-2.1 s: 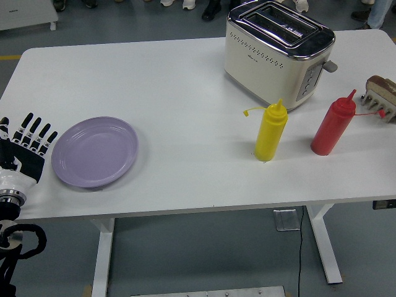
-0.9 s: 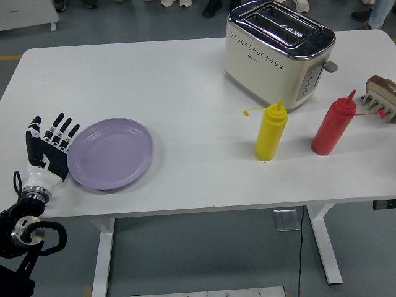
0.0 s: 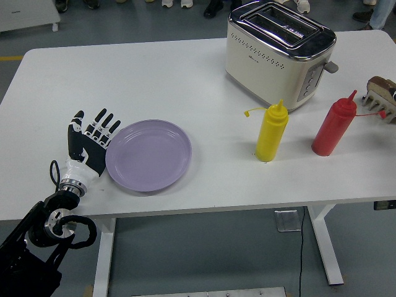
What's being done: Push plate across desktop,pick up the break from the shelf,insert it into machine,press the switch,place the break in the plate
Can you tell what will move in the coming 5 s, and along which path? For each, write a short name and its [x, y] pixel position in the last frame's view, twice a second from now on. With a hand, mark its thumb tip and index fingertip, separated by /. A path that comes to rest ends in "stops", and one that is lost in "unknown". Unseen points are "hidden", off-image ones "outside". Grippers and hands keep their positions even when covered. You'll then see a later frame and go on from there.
purple plate: [148, 155] [166, 157] [174, 157] stops
slice of bread: [383, 93] [383, 93] [385, 89] [382, 84] [384, 58] [383, 14] hidden [286, 1] [282, 5] [283, 12] [285, 18]
left robot hand: [82, 111]/[105, 110] [101, 109]/[124, 107] [111, 108]/[134, 106] [108, 108]/[131, 106] [71, 101]/[96, 98] [20, 103]/[40, 98] [0, 108]/[7, 103] [0, 110]/[0, 105] [0, 111]/[2, 107] stops
right robot hand: [390, 90]/[395, 80] [388, 99]/[395, 84] [392, 91]/[395, 77] [392, 77]/[395, 66] outside outside outside outside [286, 0]/[296, 0] [292, 0]/[300, 0] [296, 1]/[304, 0]

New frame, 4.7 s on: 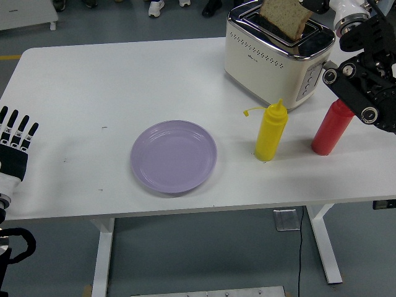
slice of bread: [285, 15] [284, 20] [276, 25] [276, 25] [276, 25] [276, 25] [276, 25] [276, 25] [275, 26] [273, 32] [273, 34]
gray toaster lever: [330, 66] [330, 66] [330, 67] [330, 67] [330, 67] [330, 67] [330, 67] [330, 67] [328, 70] [323, 76] [322, 79]
right robot hand: [295, 0]/[303, 0] [296, 2]/[304, 0] [276, 16]/[288, 2] [319, 0]/[331, 0] [358, 0]/[370, 0] [347, 30]/[350, 27] [337, 57]/[332, 52] [337, 65]/[331, 62] [334, 71]/[329, 67] [327, 79]/[322, 74] [325, 80]/[321, 76]

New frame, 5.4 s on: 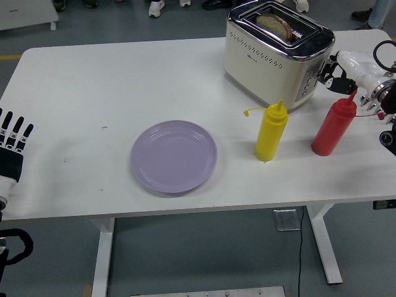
slice of bread: [273, 36] [275, 26] [275, 26] [275, 26] [275, 26] [275, 26] [275, 26] [274, 27] [274, 26] [277, 16] [270, 6]
gray toaster lever: [322, 80] [329, 70] [329, 70] [329, 70] [329, 70] [329, 70] hidden hidden hidden [329, 67] [329, 67]
right robot hand: [325, 80]/[321, 77] [355, 58]/[353, 53] [352, 21]/[357, 13] [320, 6]/[321, 0] [287, 9]/[290, 0] [273, 18]/[283, 2] [265, 26]/[278, 3] [262, 27]/[273, 4] [265, 23]/[273, 4] [272, 9]/[280, 2] outside

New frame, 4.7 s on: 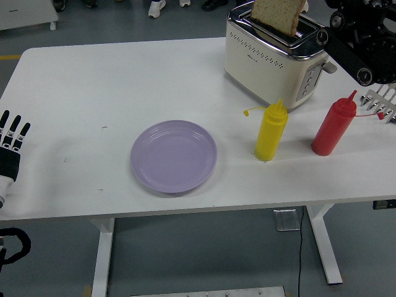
slice of bread: [278, 11] [264, 3] [211, 41] [170, 103] [165, 134] [173, 141] [177, 143] [179, 145] stops
right robot hand: [276, 0]/[285, 0] outside [167, 50]/[167, 30] [157, 87]/[157, 68] [152, 119]/[153, 101] [163, 125]/[164, 110] [162, 121]/[159, 103] [159, 91]/[154, 58] outside outside outside

